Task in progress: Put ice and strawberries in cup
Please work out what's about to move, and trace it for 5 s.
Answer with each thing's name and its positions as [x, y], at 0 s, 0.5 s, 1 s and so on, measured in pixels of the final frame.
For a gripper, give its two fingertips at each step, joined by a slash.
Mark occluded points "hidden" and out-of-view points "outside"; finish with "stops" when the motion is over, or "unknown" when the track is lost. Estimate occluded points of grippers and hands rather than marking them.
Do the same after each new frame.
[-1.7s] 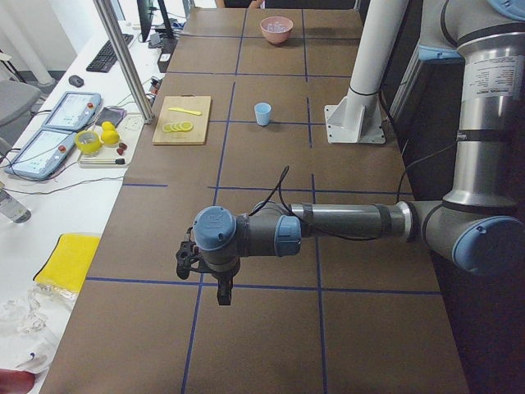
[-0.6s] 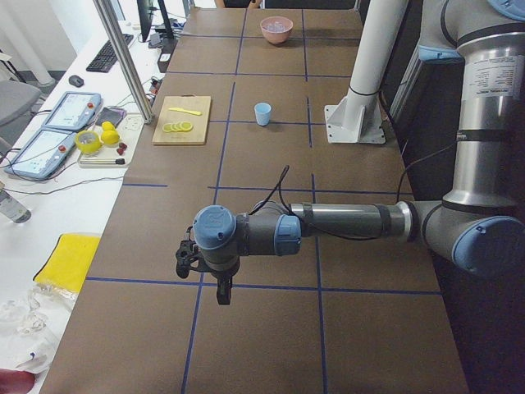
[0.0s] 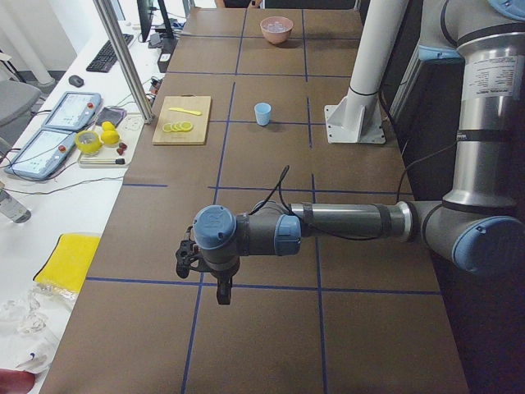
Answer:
robot's right gripper: [255, 4]/outside [264, 7]/[261, 0] [270, 13]/[266, 6] [273, 20]/[269, 13] [273, 22]/[269, 17] [274, 25]/[270, 20] [275, 26]/[271, 21] stops

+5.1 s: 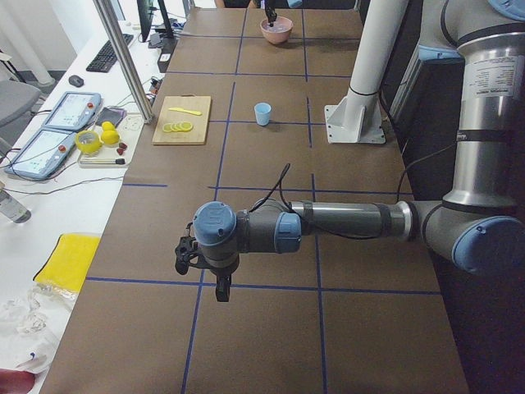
clear ice cube: [272, 26] [262, 27] [253, 27] [244, 27] [252, 59] [259, 87] [262, 101] [263, 103] [263, 105] hidden hidden
robot's right gripper: [273, 25]/[272, 24] [266, 15]/[265, 13] [251, 8]/[249, 6] [245, 23]/[244, 22] [257, 59]/[256, 57] [259, 88]/[259, 85] [263, 101]/[263, 98] [264, 102]/[263, 100] [264, 105]/[264, 98] [259, 100]/[258, 90] [252, 67]/[251, 56]

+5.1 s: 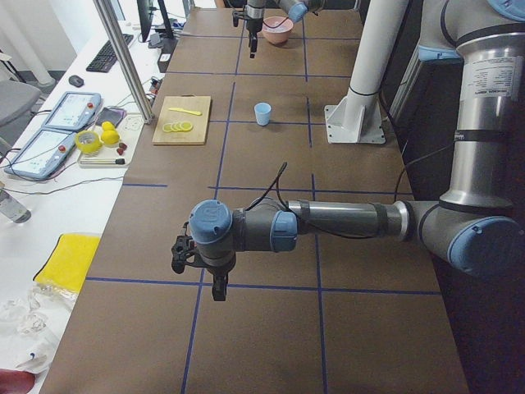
robot's right gripper: [252, 60]/[251, 49] [254, 32]/[252, 22] [263, 13]/[257, 4] [275, 15]/[269, 8] [281, 19]/[276, 14] [284, 20]/[281, 16] [284, 21]/[281, 17] [282, 23]/[279, 19] stops

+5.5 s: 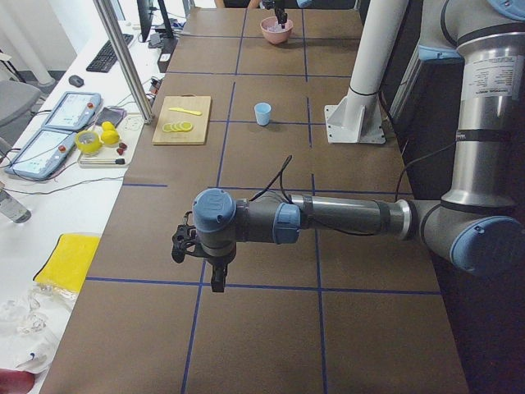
clear ice cube: [283, 29] [283, 29] [283, 29] [281, 27] [280, 26] [265, 19] [252, 28] [253, 57] [260, 94] [262, 102] [263, 108]
robot's right gripper: [285, 27]/[281, 23] [285, 27]/[282, 23] [285, 27]/[282, 24] [285, 27]/[283, 25] [282, 25]/[281, 23] [269, 18]/[267, 16] [250, 24]/[248, 22] [253, 54]/[253, 52] [261, 93]/[260, 90] [264, 104]/[264, 101] [264, 107]/[264, 104]

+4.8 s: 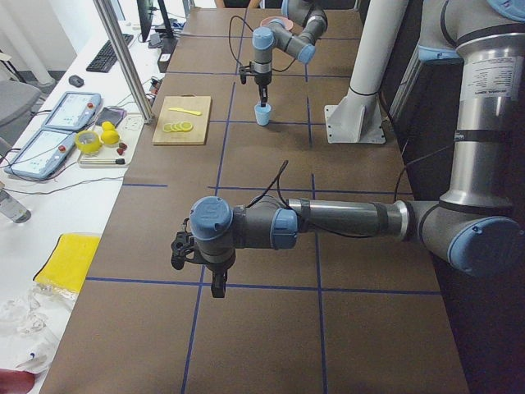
robot's left gripper: [222, 290]/[226, 259] [222, 290]/[225, 259] [221, 290]/[225, 258] [220, 286]/[225, 255] [219, 283]/[223, 252] [220, 280]/[225, 249] [221, 277]/[226, 247] [223, 274]/[229, 243] stops
robot's right gripper: [264, 106]/[264, 103] [265, 108]/[263, 100] [259, 97]/[257, 86] [251, 64]/[248, 54] [251, 35]/[247, 26] [263, 16]/[258, 8] [274, 15]/[269, 8] [276, 20]/[270, 14] [277, 21]/[272, 15] stops

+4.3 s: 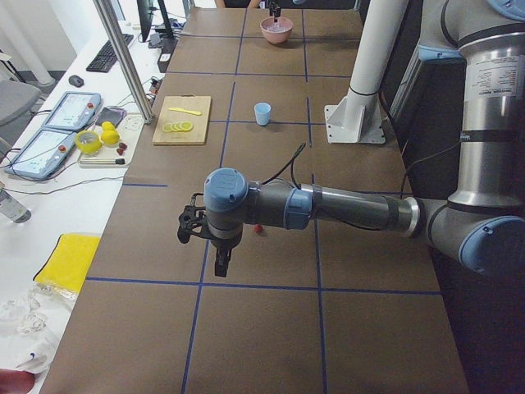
clear ice cube: [278, 28] [278, 28] [278, 28] [278, 27] [278, 27] [277, 27] [269, 32] [260, 38] [252, 44] [257, 73] [261, 99]
robot's right gripper: [277, 21]/[273, 15] [278, 22]/[274, 16] [280, 24]/[276, 19] [281, 26]/[277, 21] [280, 26]/[277, 22] [278, 24]/[277, 22] [269, 12]/[267, 11] [251, 15]/[250, 13] [253, 44]/[252, 41] [258, 79]/[257, 77] [262, 99]/[261, 96]

